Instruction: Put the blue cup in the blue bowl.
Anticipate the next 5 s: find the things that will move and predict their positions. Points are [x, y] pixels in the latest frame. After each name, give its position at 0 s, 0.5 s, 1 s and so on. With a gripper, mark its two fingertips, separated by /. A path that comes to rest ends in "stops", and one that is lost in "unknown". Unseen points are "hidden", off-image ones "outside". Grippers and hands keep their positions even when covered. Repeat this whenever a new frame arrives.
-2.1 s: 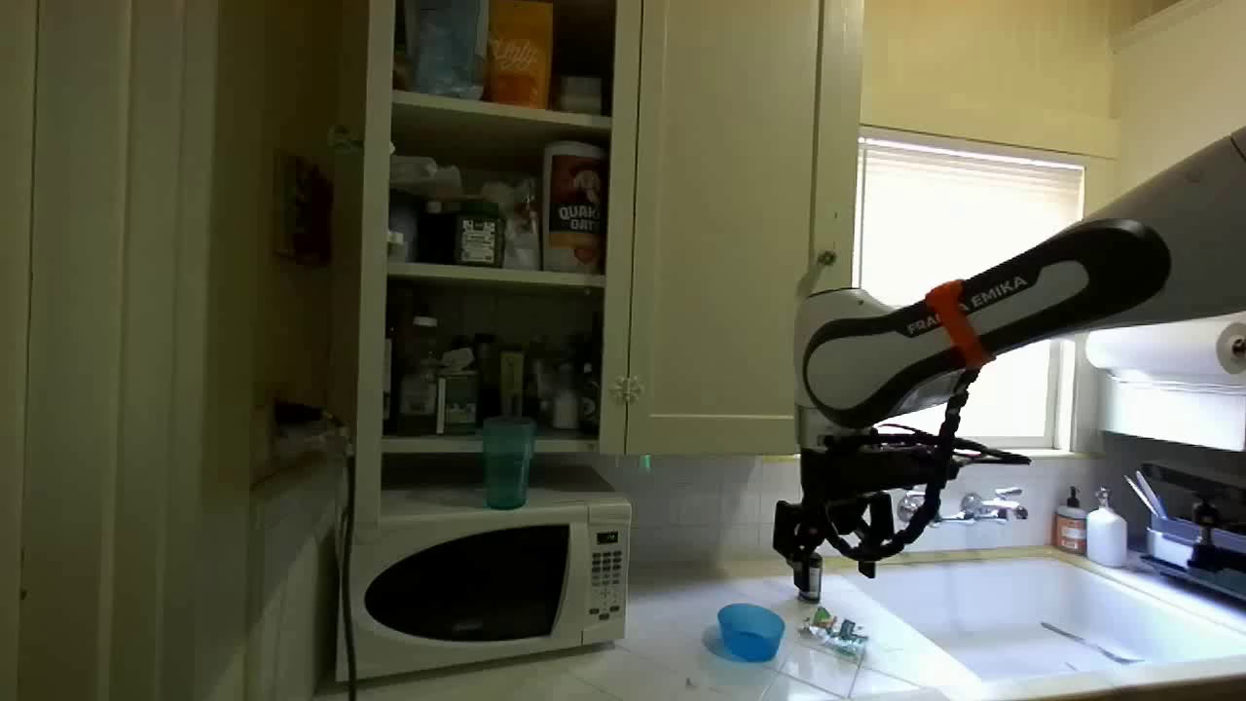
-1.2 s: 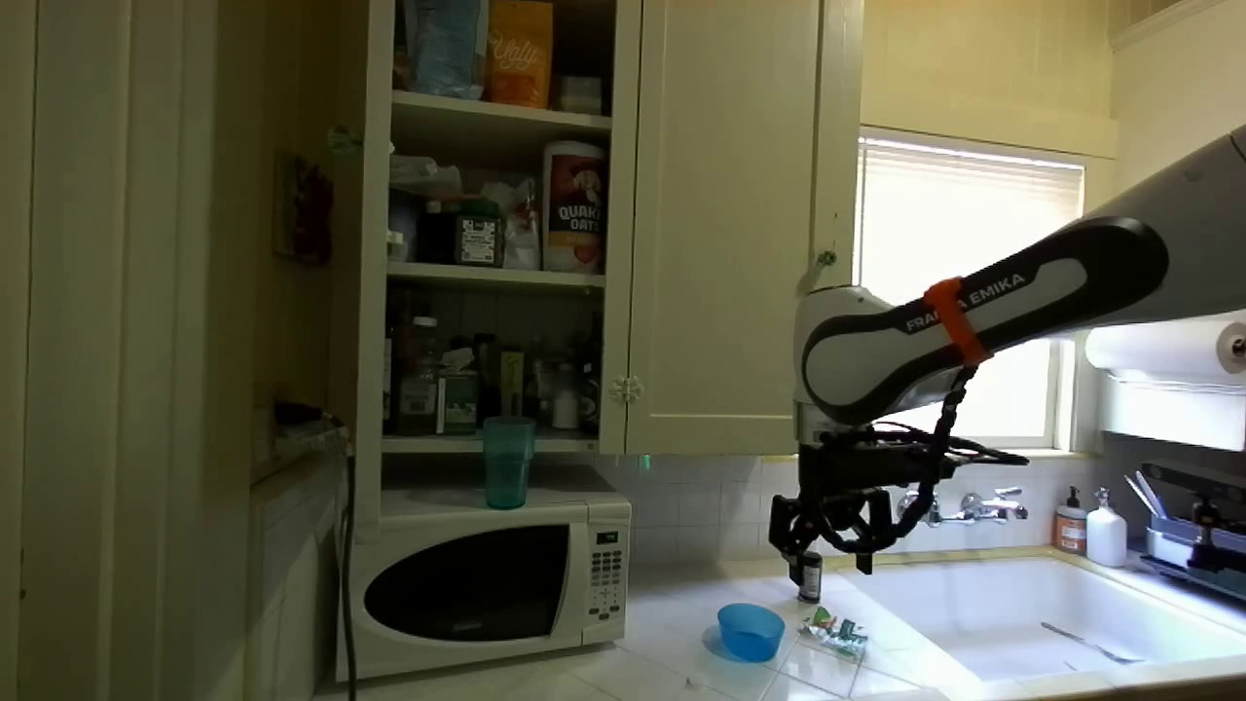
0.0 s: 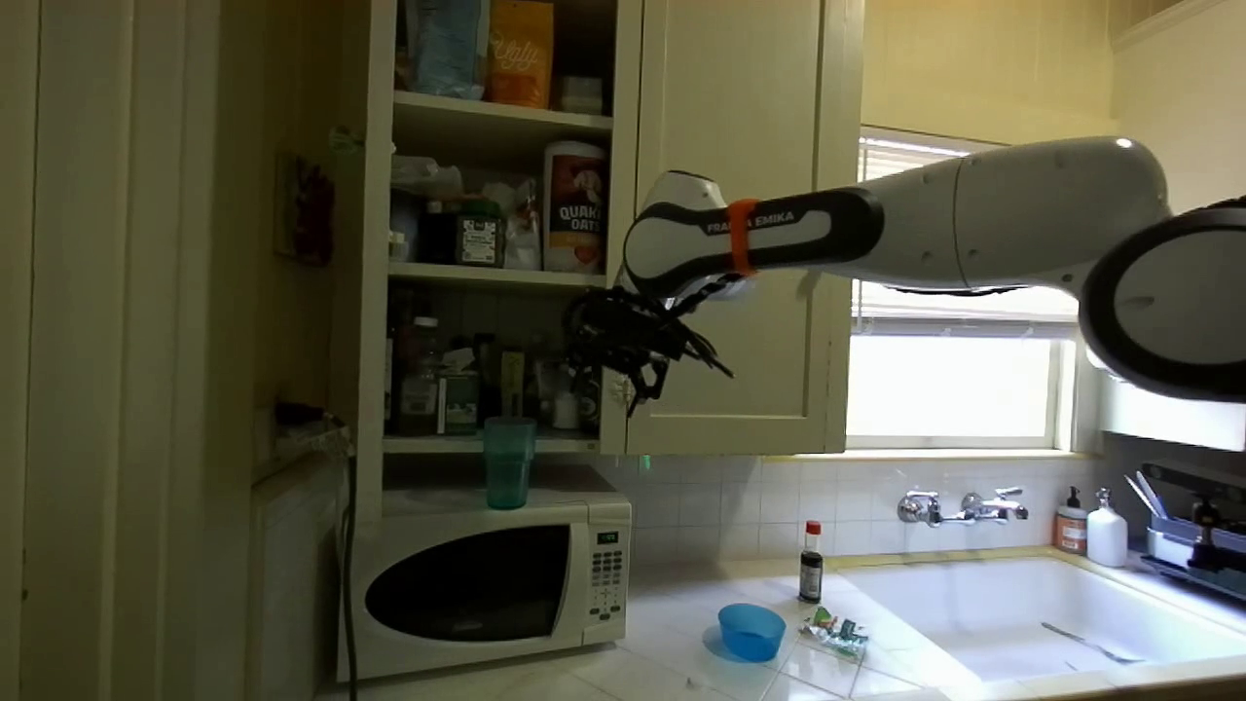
translucent teal cup: [508, 461] [508, 461] [508, 461] [508, 461] [508, 461] [508, 463] [517, 456] [544, 473] [576, 499] [592, 512] [659, 540]
gripper: [629, 412]/[577, 390] [599, 414]/[550, 391] [590, 419]/[546, 392] [575, 448]/[532, 420] [565, 446]/[525, 419] [548, 451]/[531, 440] [549, 440]/[547, 439] [595, 464]/[592, 464] [617, 477]/[614, 476] [617, 481]/[614, 480] [692, 518]/[689, 517]

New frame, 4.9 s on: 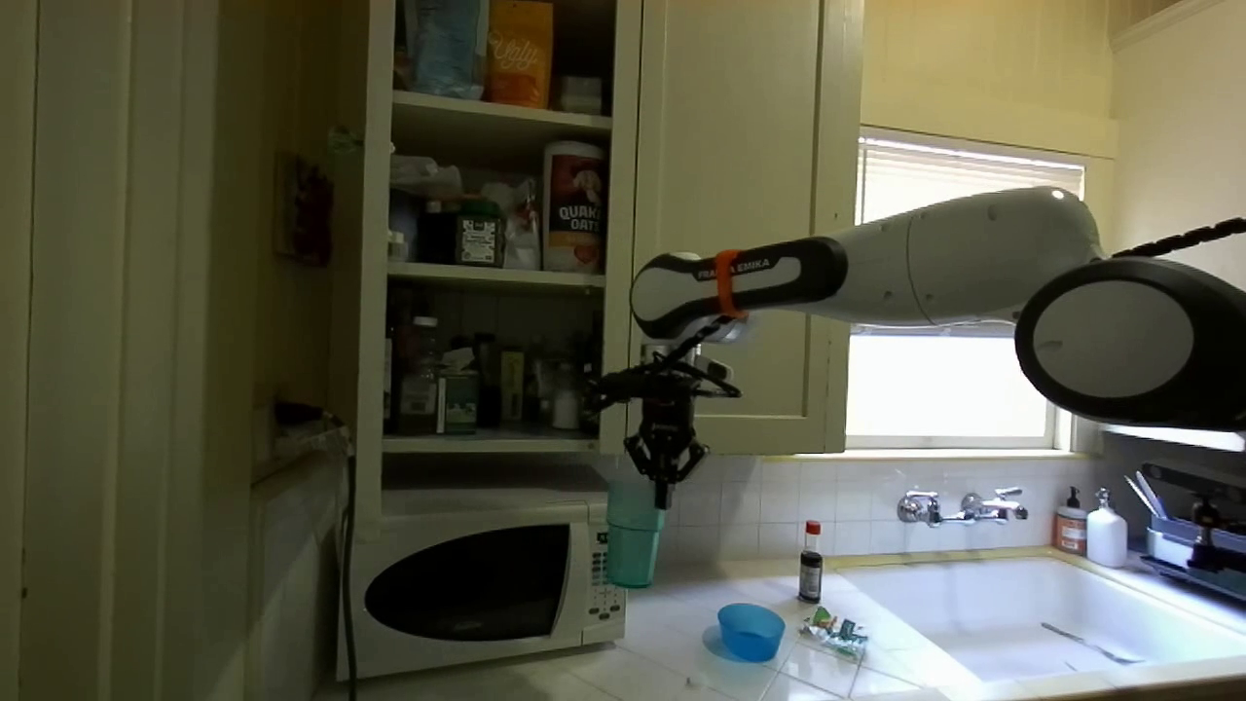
translucent teal cup: [635, 532] [724, 563] [738, 570] [746, 575] [752, 579] [745, 570] [740, 565] [736, 580] [739, 599] [737, 606] [737, 611]
gripper: [665, 506]/[662, 505] [750, 544]/[747, 543] [806, 588]/[803, 587] [798, 580]/[795, 579] [781, 555]/[778, 555] [776, 548]/[773, 548] [764, 540]/[761, 539] [762, 557]/[759, 556] [767, 575]/[764, 575] [764, 593]/[761, 593] [772, 598]/[765, 597]

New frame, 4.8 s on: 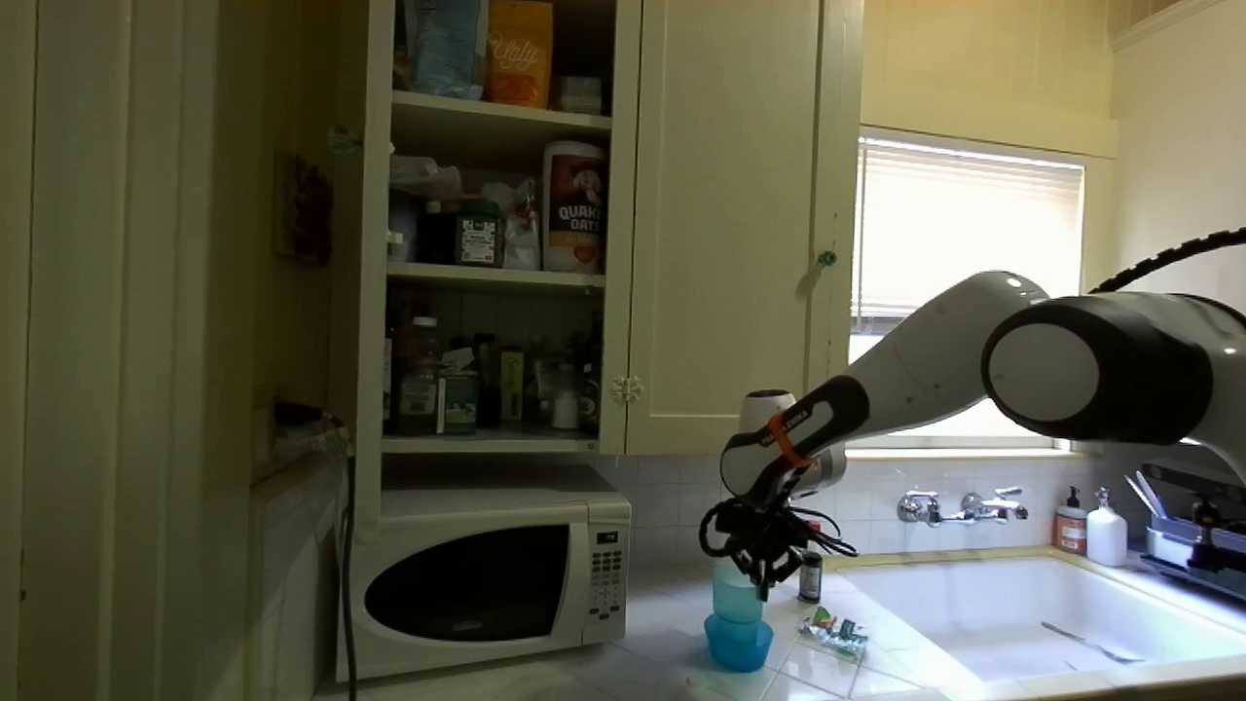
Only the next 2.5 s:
gripper: [765, 597]/[762, 596] [784, 593]/[759, 586] [792, 548]/[740, 537] [783, 525]/[726, 524] [785, 524]/[729, 523] [754, 545]/[699, 554]

